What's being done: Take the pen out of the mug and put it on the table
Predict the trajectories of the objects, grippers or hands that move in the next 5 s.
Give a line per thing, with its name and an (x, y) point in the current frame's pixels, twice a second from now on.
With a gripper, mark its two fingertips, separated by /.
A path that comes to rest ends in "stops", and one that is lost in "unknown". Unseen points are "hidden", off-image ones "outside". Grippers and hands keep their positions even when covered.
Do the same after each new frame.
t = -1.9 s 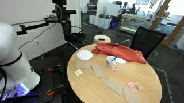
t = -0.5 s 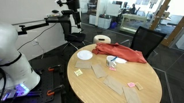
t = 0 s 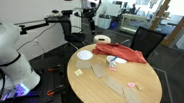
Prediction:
gripper: (94, 34)/(92, 30) (103, 41)/(100, 36) (106, 45)/(103, 40) (106, 46)/(103, 41) (108, 50)/(106, 45) (111, 52)/(108, 47) (114, 54)/(111, 49) (116, 56)/(113, 51) (116, 58)/(113, 53) (117, 59)/(114, 53) (119, 59)/(115, 54)

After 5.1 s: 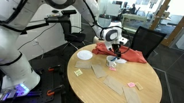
blue pen: (113, 60) (113, 60) (114, 58) (114, 56) (115, 51) (115, 52) (112, 60) (107, 70) (103, 77) (101, 81) (100, 82)
gripper: (119, 59)/(115, 54) (118, 59)/(116, 56) (118, 58)/(117, 57) (119, 54)/(119, 53) (121, 48)/(120, 47) (122, 47)/(121, 46) (121, 57)/(121, 56) (116, 71)/(116, 69) (112, 80)/(112, 78) (107, 79)/(107, 77) (106, 80)/(106, 78)

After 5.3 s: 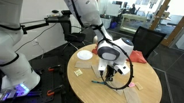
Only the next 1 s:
gripper: (107, 81)/(107, 78) (110, 81)/(110, 73) (111, 79)/(110, 69)

